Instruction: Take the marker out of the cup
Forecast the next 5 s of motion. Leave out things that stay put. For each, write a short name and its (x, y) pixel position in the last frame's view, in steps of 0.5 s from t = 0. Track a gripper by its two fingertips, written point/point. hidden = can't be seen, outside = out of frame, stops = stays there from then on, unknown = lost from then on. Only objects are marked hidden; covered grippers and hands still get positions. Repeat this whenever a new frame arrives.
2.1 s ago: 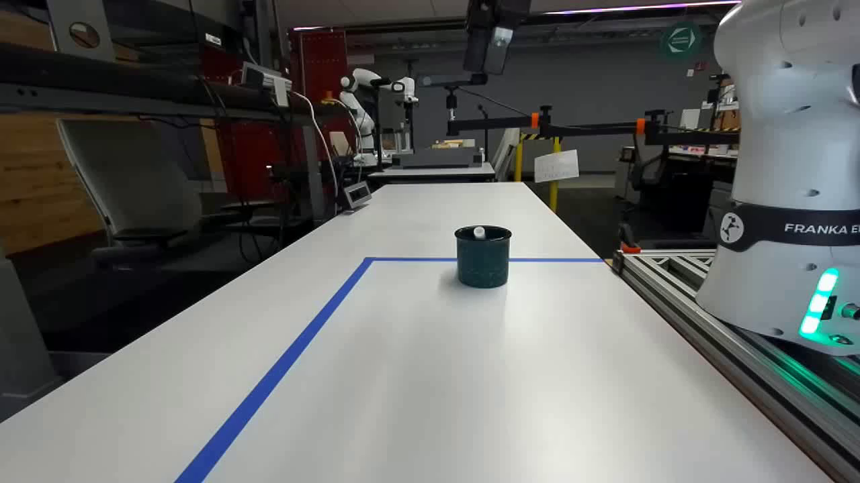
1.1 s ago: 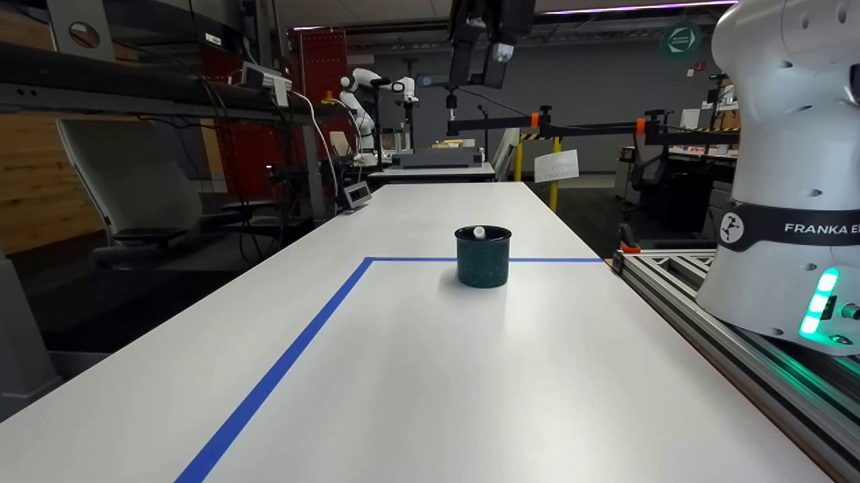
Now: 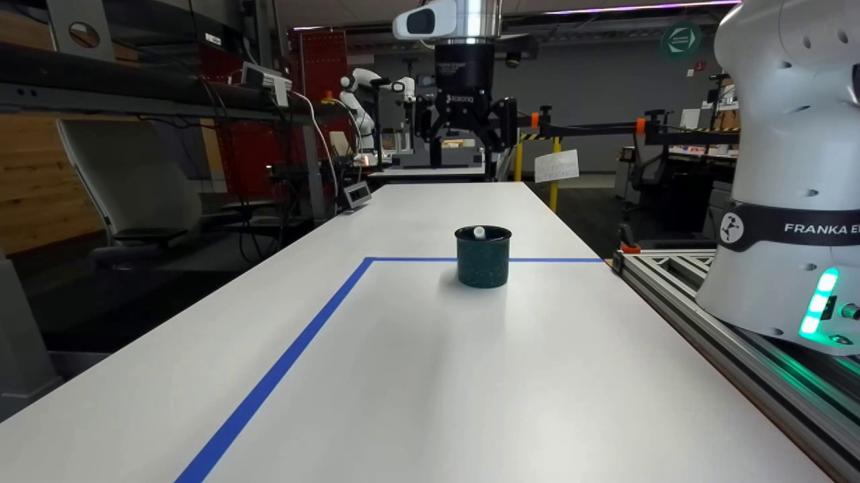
gripper: (437, 168)/(487, 178) (435, 191)/(483, 200) (438, 208)/(485, 217) (440, 217)/(486, 227) (439, 220)/(483, 231) (447, 221)/(488, 232) (454, 224)/(490, 234) (456, 228)/(487, 236) (463, 234)/(479, 239) stops

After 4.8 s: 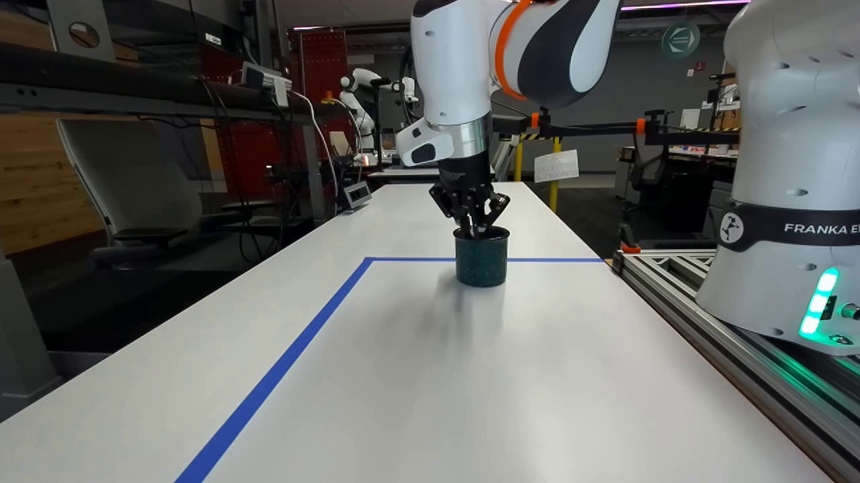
white and red marker: (478, 250) (477, 233) (476, 217) (446, 193) (423, 201) (425, 248) (443, 279) (458, 289) (465, 297) stops
gripper: (466, 236)/(476, 238) (463, 228)/(472, 231) (461, 204)/(471, 206) (443, 173)/(454, 175) (414, 180)/(427, 183) (418, 232)/(431, 233) (442, 276)/(454, 275) (460, 301)/(473, 299) (445, 310)/(482, 308) (404, 239)/(467, 247) (429, 187)/(485, 197)

